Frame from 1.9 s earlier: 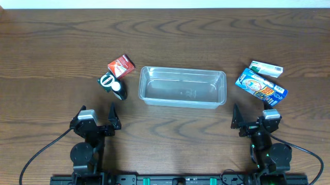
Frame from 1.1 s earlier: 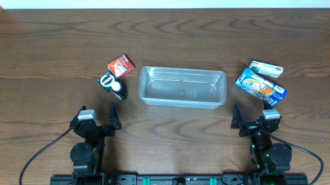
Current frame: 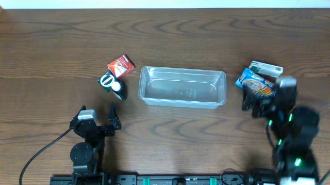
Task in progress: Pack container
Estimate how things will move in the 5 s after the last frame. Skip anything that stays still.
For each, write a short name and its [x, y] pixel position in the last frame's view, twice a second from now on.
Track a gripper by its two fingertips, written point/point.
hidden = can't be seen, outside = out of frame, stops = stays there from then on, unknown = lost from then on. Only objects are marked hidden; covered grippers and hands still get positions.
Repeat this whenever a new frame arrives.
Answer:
blue printed box: [261, 87] [261, 87] [261, 87] [259, 88] [257, 82] [216, 81] [203, 83] [199, 86] stops
robot's right gripper: [245, 84]/[275, 82] [243, 72]/[269, 71] [252, 81]/[273, 81] [260, 85]/[262, 85] [257, 79]/[257, 79] [220, 74]/[220, 74] [198, 80]/[198, 80] [196, 84]/[196, 84] [196, 86]/[196, 86] [197, 85]/[197, 85] [197, 90]/[197, 81]

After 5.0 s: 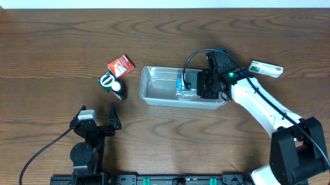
robot's right gripper: [197, 90]/[197, 81] [195, 93]/[196, 84] [196, 87]/[198, 75] [197, 86]/[198, 84] [197, 87]/[197, 87] [196, 95]/[196, 95] [196, 99]/[196, 99] [189, 83]/[203, 64] [234, 43]/[263, 42] [269, 42]/[289, 59] [271, 48]/[276, 72]

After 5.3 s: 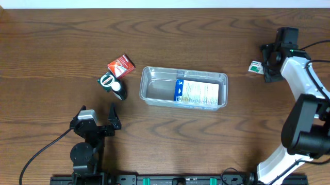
slim white and green box: [266, 69] [266, 69] [267, 78] [267, 80] [239, 73] [204, 67] [204, 81] [204, 82] [207, 81] [206, 80] [205, 79]
robot's right gripper: [266, 52]/[269, 75] [264, 60]/[267, 76] [265, 79]/[266, 81] [263, 82]/[264, 83] [241, 56]/[243, 56] [204, 73]/[205, 72] [203, 83]/[204, 82] [203, 89]/[203, 88] [209, 83]/[209, 82] [208, 84]/[208, 82] [206, 84]/[207, 79]

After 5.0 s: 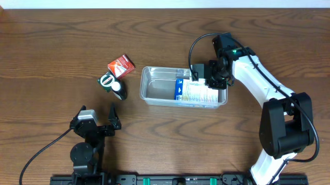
robot's left gripper: [85, 106]/[111, 103] [85, 106]/[111, 103] [85, 106]/[111, 103] [85, 106]/[111, 103] [85, 106]/[111, 103] [90, 109]/[115, 105] [93, 82]/[120, 81] [101, 54]/[125, 60] [108, 56]/[127, 67] [110, 59]/[128, 71] [111, 60]/[127, 71]
robot's right gripper: [206, 84]/[207, 79] [207, 85]/[207, 77] [207, 78]/[208, 66] [210, 61]/[218, 33] [261, 41]/[291, 30] [275, 48]/[306, 42] stops

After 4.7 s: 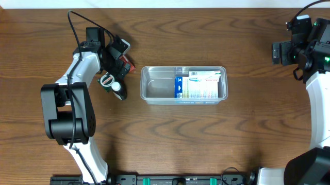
small red box: [121, 66] [121, 66] [122, 65] [121, 60] [145, 58] [185, 75] [202, 93] [210, 92] [212, 91] stops
robot's left gripper: [110, 58]/[127, 70] [112, 61]/[127, 71] [116, 63]/[123, 68] [114, 57]/[122, 61] [128, 47]/[136, 53] [180, 67]/[185, 76] [198, 85]/[201, 95] [207, 83]/[209, 93] [208, 80]/[210, 91] [207, 82]/[208, 92] [208, 79]/[209, 93]

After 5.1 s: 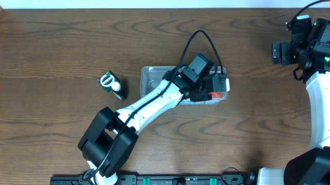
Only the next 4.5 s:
robot's left gripper: [208, 78]/[209, 94] [208, 77]/[210, 94] [153, 52]/[169, 69] [90, 64]/[107, 60] [99, 80]/[115, 70] [97, 88]/[115, 74] [99, 91]/[116, 78] [102, 88]/[115, 78] [103, 86]/[115, 79] [94, 65]/[110, 60]

